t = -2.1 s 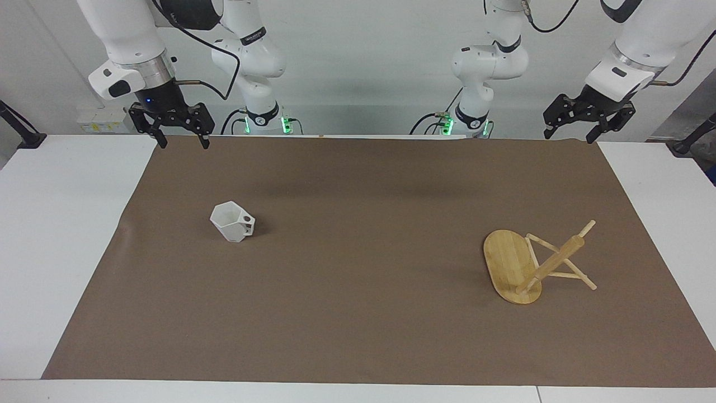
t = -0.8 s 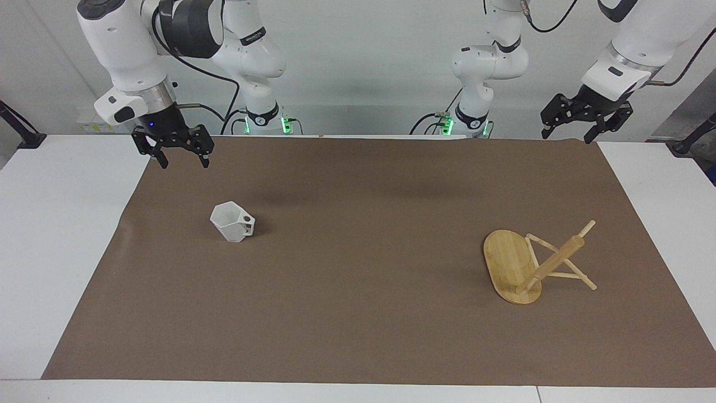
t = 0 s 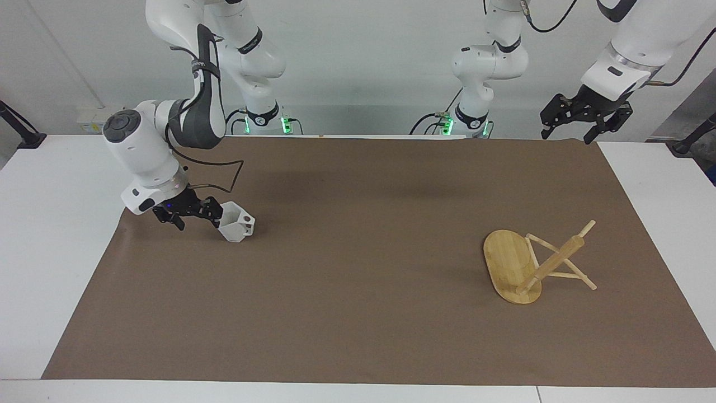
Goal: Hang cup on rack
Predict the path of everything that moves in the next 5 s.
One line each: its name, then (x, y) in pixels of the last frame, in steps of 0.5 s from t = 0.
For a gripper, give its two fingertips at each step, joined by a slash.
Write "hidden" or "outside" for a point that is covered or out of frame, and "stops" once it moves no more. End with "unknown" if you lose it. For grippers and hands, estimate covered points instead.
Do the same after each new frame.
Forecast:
white faceted cup: (233, 222) (233, 222) (233, 222) (233, 222) (237, 222) (234, 222) (229, 197) (227, 154) (302, 132) (365, 139) (409, 136)
robot's left gripper: (546, 136)/(586, 140) (534, 135)/(574, 141) (533, 135)/(574, 141) (536, 138)/(577, 143) (538, 139)/(578, 144) (539, 140)/(580, 145) (541, 147)/(583, 153) (536, 144)/(577, 159) (512, 143)/(543, 171) (482, 130)/(506, 160) (457, 134)/(478, 164)
robot's right gripper: (184, 228)/(217, 226) (190, 225)/(221, 224) (192, 221)/(221, 222) (204, 222)/(219, 223) (217, 223)/(222, 223) (221, 223)/(223, 223) (191, 211)/(193, 211) (207, 156)/(209, 156) (280, 141)/(281, 140) (347, 154)/(349, 153) (398, 139)/(399, 138)

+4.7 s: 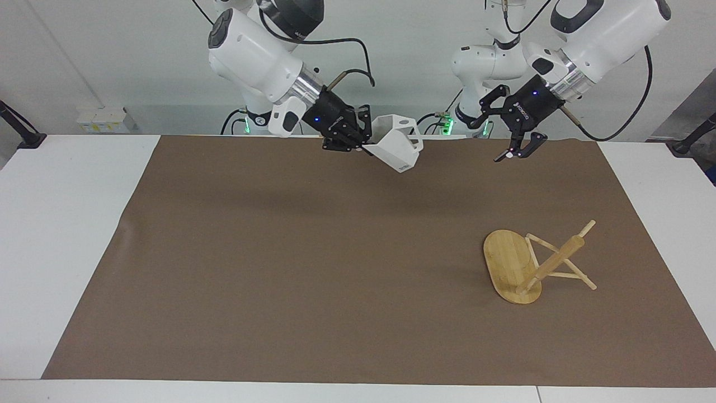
white faceted cup: (395, 142) (420, 131) (426, 132) (424, 134) (421, 134) (419, 134) (412, 133) (419, 140) (440, 159) (463, 188) (484, 216)
robot's left gripper: (474, 128)/(497, 159) (447, 135)/(466, 164) (432, 133)/(446, 162) (425, 134)/(438, 162) (422, 137)/(432, 160) (420, 138)/(431, 160) (409, 132)/(419, 157) (419, 139)/(432, 163) (439, 150)/(459, 173) (454, 168)/(481, 184) (465, 204)/(492, 215)
robot's right gripper: (373, 152)/(375, 151) (402, 137)/(404, 136) (404, 139)/(405, 138) (404, 141)/(405, 140) (402, 142)/(403, 141) (400, 143)/(401, 142) (389, 146)/(411, 135) (369, 157)/(399, 140) (327, 146)/(357, 130) (231, 150)/(263, 148) (170, 157)/(208, 162)

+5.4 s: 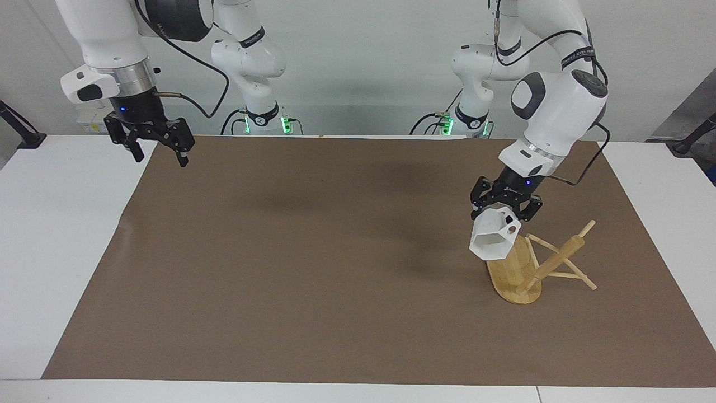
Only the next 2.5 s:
white faceted cup: (494, 233) (512, 244) (525, 249) (533, 261) stops
robot's left gripper: (475, 220)/(503, 229) (489, 232)/(517, 238) (499, 237)/(524, 239) (507, 239)/(533, 239) (511, 224)/(544, 224) (526, 177)/(564, 180)
robot's right gripper: (143, 160)/(184, 164) (139, 160)/(180, 164) (141, 151)/(182, 154) (133, 146)/(175, 150) (145, 143)/(185, 145) (146, 139)/(186, 141)

